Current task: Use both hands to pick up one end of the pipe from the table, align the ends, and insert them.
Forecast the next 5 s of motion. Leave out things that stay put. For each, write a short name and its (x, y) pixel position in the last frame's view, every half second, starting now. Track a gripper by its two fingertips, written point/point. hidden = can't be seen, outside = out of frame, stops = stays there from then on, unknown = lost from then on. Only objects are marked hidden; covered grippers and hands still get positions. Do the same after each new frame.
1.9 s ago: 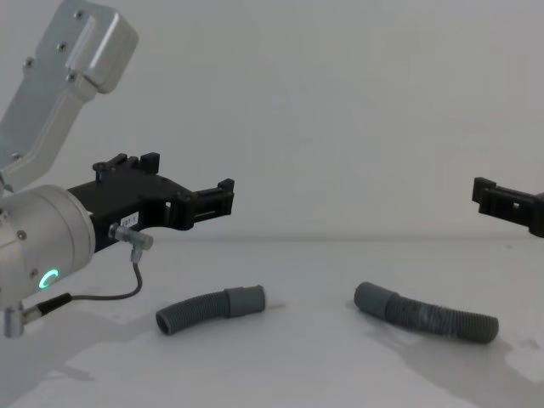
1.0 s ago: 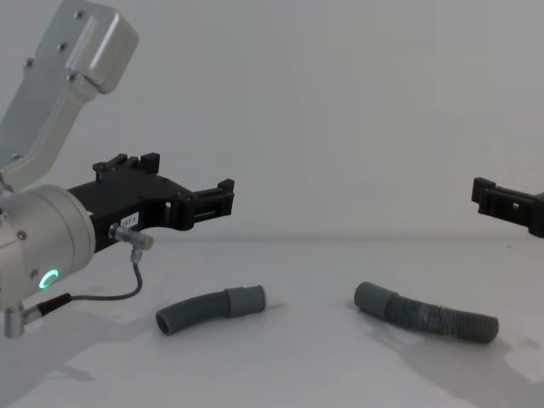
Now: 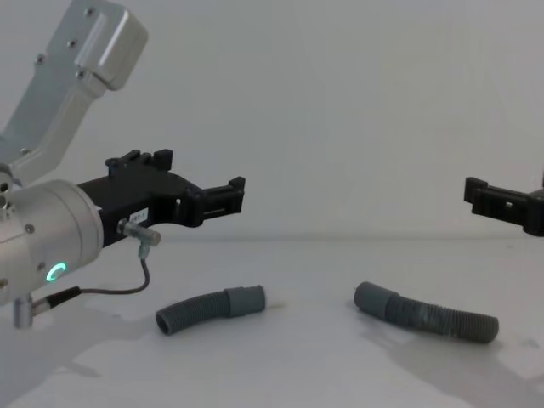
robot's left gripper: (168, 158)/(237, 187) (212, 154)/(274, 185) (197, 183)/(251, 213) (187, 217)/(236, 247) (206, 253)/(249, 286) (195, 283)/(237, 316) (196, 287)/(239, 319) (197, 288)/(241, 318) (194, 293)/(239, 323) (191, 297)/(237, 327) (185, 302)/(231, 331)
robot's right gripper: (468, 188)/(542, 173) (434, 191)/(496, 163) (419, 215)/(467, 186) (413, 225)/(455, 199) (408, 242)/(450, 219) (399, 267)/(441, 245) (395, 287)/(438, 264) (393, 301)/(436, 278) (388, 312)/(430, 287) (386, 319)/(427, 294) (384, 325)/(425, 301)

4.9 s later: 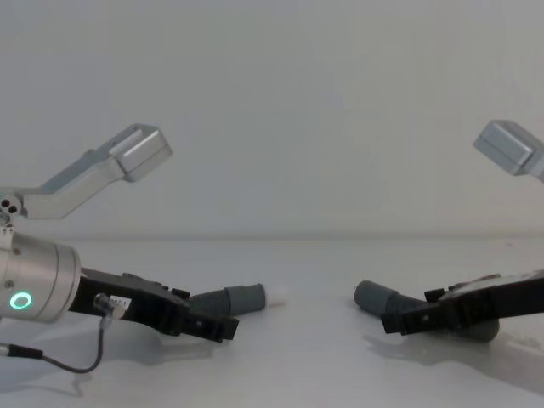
gray corrugated hose: (425, 315) (425, 315) (424, 317) (422, 319) (419, 320) stops
robot's left gripper: (186, 301)/(232, 330) (181, 308)/(228, 337) (185, 312)/(222, 335) (188, 315)/(217, 333) (190, 317)/(214, 332) (191, 319)/(211, 331) stops
robot's right gripper: (384, 324)/(426, 300) (382, 327)/(424, 304) (385, 324)/(417, 307) (396, 318)/(409, 311) (397, 317)/(408, 311) (397, 317)/(408, 311) (397, 317)/(408, 311) (397, 317)/(408, 311) (397, 317)/(408, 311) (397, 318)/(408, 312) (393, 323)/(404, 316)

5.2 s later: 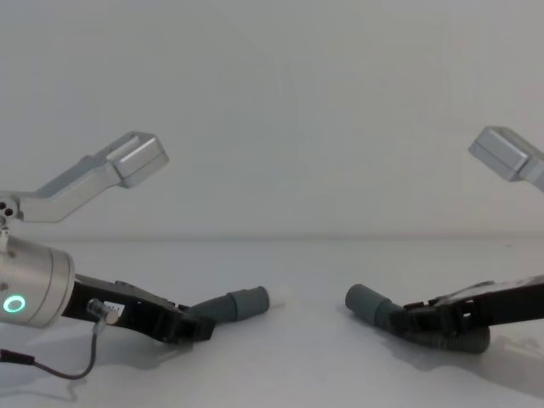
gray hose with white connector: (226, 309) (226, 309) (226, 308) (231, 302) (253, 275) (273, 253) (279, 260) (274, 271) (273, 276) stops
gray corrugated hose: (416, 324) (416, 323) (417, 323) (422, 318) (439, 301) (453, 284) (452, 271) (455, 285) (480, 332) (509, 367) (482, 323)
robot's left gripper: (193, 320)/(208, 329) (193, 320)/(208, 329) (193, 320)/(208, 329) (195, 313)/(210, 323) (219, 276)/(231, 288) (238, 250)/(246, 267) (245, 249)/(245, 272) (242, 255)/(237, 280) (239, 258)/(233, 283) stops
robot's right gripper: (394, 322)/(405, 315) (395, 320)/(406, 314) (395, 320)/(406, 314) (399, 318)/(410, 312) (422, 307)/(434, 297) (438, 286)/(448, 272) (440, 277)/(446, 259) (445, 294)/(445, 273) (474, 343)/(466, 319) (518, 382)/(503, 355) (499, 347)/(486, 321)

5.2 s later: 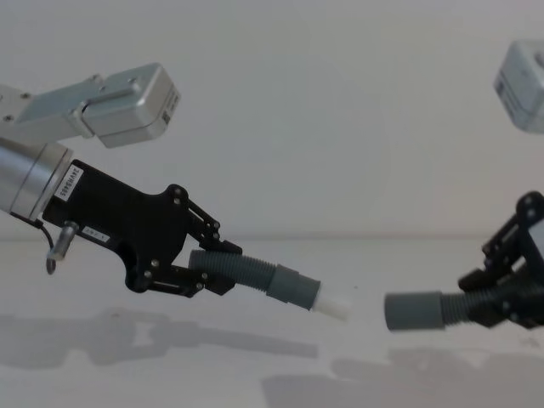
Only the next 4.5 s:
gray corrugated hose: (471, 306) (442, 282) (442, 288) (437, 295) (432, 303) (428, 308) (424, 310) (421, 313) (418, 309) (414, 296)
robot's right gripper: (474, 319)/(465, 293) (440, 294)/(436, 272) (443, 300)/(438, 279) (440, 298)/(434, 277) (438, 315)/(432, 294) (431, 320)/(425, 298) (428, 321)/(422, 299) (425, 325)/(420, 303) (419, 319)/(414, 298) (415, 303)/(411, 282)

